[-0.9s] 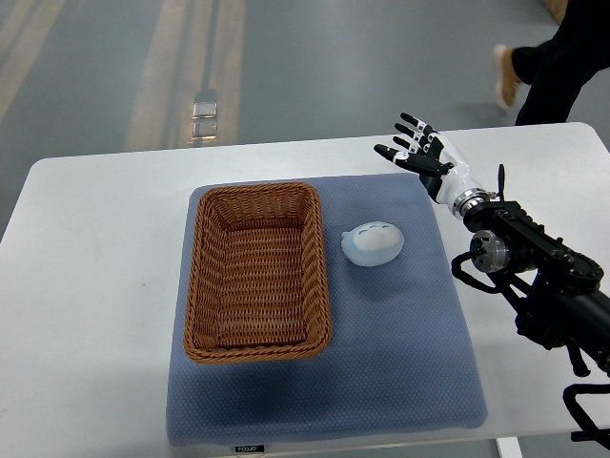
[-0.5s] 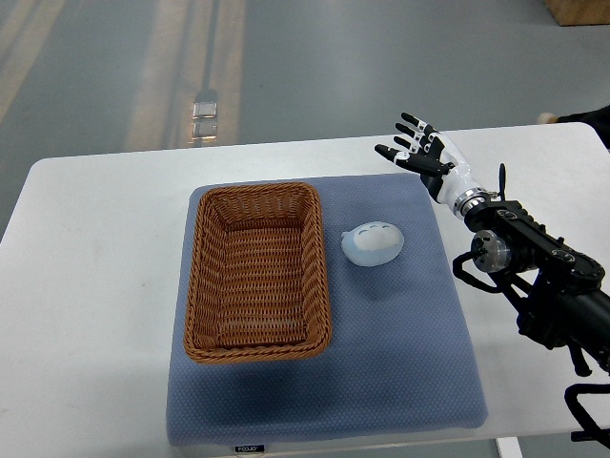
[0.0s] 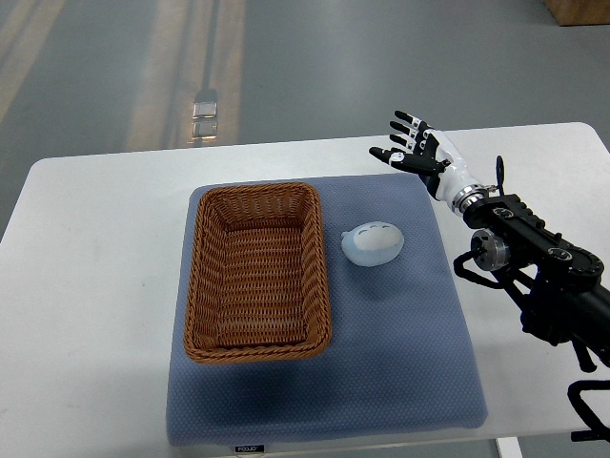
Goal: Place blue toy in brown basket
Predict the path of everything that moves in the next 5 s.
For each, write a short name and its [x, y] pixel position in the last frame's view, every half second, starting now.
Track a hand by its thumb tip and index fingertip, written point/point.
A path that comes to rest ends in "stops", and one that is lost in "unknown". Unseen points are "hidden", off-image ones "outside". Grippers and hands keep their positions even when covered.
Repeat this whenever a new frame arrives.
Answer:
blue plush toy: [373, 244] [373, 244] [373, 244] [373, 244] [373, 244] [364, 242] [320, 230] [276, 218] [251, 238] [254, 274] [248, 272]
white and black robot hand: [371, 150]/[396, 113] [362, 147]/[372, 90] [367, 186]/[347, 134] [372, 224]/[322, 179] [378, 250]/[326, 210] [374, 264]/[325, 229] [324, 248]/[284, 218] [274, 232]/[243, 207] [256, 227]/[214, 191] [268, 180]/[238, 117] [333, 155]/[336, 99]

